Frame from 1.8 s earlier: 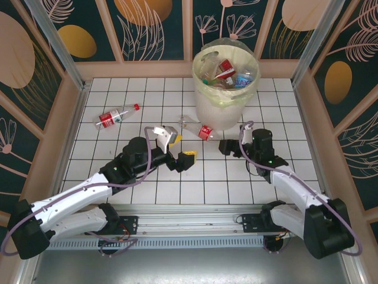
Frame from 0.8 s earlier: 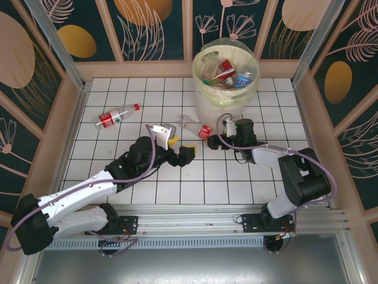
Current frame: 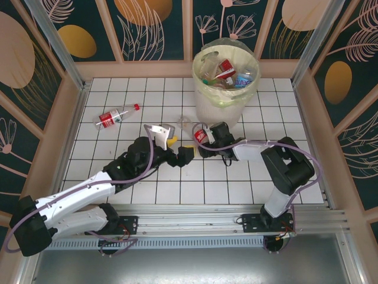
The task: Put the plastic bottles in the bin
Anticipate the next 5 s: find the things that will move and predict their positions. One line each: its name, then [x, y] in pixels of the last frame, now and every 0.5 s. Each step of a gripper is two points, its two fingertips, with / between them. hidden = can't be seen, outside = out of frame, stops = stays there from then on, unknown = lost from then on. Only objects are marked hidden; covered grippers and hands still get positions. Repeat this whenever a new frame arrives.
clear cola bottle with red label: [195, 131] [194, 130] [187, 118] [180, 127] [180, 133] [181, 126] [191, 93] [206, 60] [217, 49] [218, 58] [223, 65]
robot's left gripper: [178, 138]/[194, 147] [173, 139]/[190, 147] [170, 144]/[182, 143] [171, 136]/[178, 131] [174, 131]/[177, 127] [176, 123]/[179, 120] [182, 87]/[190, 87] [199, 44]/[210, 48] [209, 40]/[221, 43] [211, 51]/[222, 56] [216, 58]/[226, 63]
robot's right gripper: [202, 149]/[213, 145] [203, 150]/[209, 147] [197, 142]/[203, 139] [193, 153]/[197, 148] [192, 159]/[196, 155] [191, 161]/[200, 150] [210, 151]/[225, 137] [232, 144]/[251, 135] [234, 146]/[254, 139] stops

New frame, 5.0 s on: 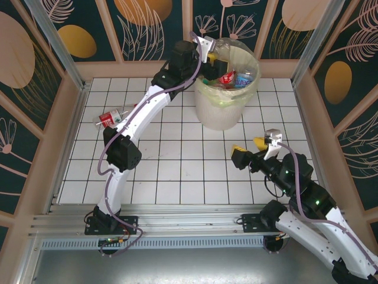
clear cola bottle with red label: [223, 65] [216, 68] [213, 69] [213, 69] [214, 69] [219, 71] [223, 72] stops
robot's left gripper: [216, 58]/[226, 63] [201, 54]/[217, 58] [185, 45]/[200, 46] [191, 45]/[199, 45] [194, 46]/[202, 46] [191, 54]/[206, 54] [194, 61]/[208, 61] [174, 61]/[194, 65] [137, 78]/[158, 82] [118, 98]/[137, 100] [112, 108]/[130, 111]
robot's right gripper: [233, 146]/[253, 139] [231, 145]/[251, 139] [230, 144]/[250, 139] [230, 144]/[250, 139] [230, 144]/[250, 139] [230, 144]/[250, 139] [230, 144]/[250, 139] [229, 144]/[248, 139] [219, 147]/[237, 139] [212, 151]/[228, 143] [209, 152]/[225, 145]

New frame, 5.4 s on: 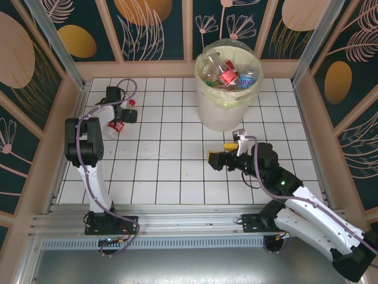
clear water bottle with red cap: [119, 121] [125, 121] [144, 124] [171, 128] [195, 131] [210, 127] [224, 123] [245, 94] [252, 66] [251, 51] [245, 46]
robot's left gripper: [115, 115]/[132, 118] [118, 125]/[132, 125] [139, 122]/[149, 122] [170, 128]/[179, 131] [192, 135]/[199, 140] [200, 136]/[209, 143] [200, 126]/[213, 137] [190, 118]/[204, 130] [188, 121]/[203, 132] stops
robot's right gripper: [208, 153]/[223, 146] [209, 155]/[224, 148] [209, 150]/[224, 147] [195, 135]/[210, 135] [191, 127]/[204, 128] [198, 125]/[207, 126] [216, 118]/[225, 119] [240, 87]/[254, 86] [248, 57]/[264, 55] [245, 41]/[260, 38] [238, 36]/[253, 33]

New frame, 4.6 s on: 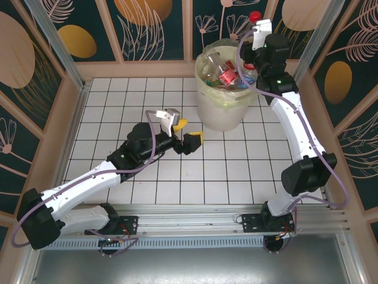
clear water bottle with red cap: [251, 49] [244, 45] [239, 43] [242, 50] [245, 53] [243, 55] [240, 57] [237, 58] [237, 60] stops
robot's left gripper: [187, 122]/[203, 133] [190, 123]/[205, 134] [189, 124]/[204, 135] [189, 124]/[204, 135] [189, 124]/[204, 135] [190, 125]/[204, 136] [191, 126]/[205, 137] [191, 126]/[204, 137] [189, 127]/[203, 138] [166, 112]/[187, 125] [133, 125]/[157, 130]
robot's right gripper: [245, 40]/[260, 37] [237, 35]/[251, 32] [234, 35]/[247, 35] [237, 35]/[256, 38] [246, 31]/[262, 32] [246, 49]/[256, 48] [237, 69]/[247, 69] [236, 65]/[251, 64] [239, 58]/[258, 57] [244, 81]/[268, 78] [253, 116]/[275, 118]

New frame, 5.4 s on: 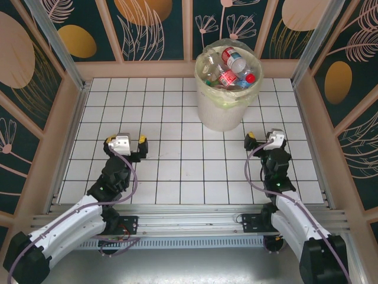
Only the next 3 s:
robot's left gripper: [116, 135]/[140, 135] [103, 138]/[126, 134] [97, 136]/[120, 132] [98, 134]/[120, 131] [101, 128]/[122, 125] stops
robot's right gripper: [252, 133]/[273, 135] [254, 131]/[276, 133] [256, 133]/[277, 135] [253, 130]/[274, 132] [255, 126]/[275, 128] stops

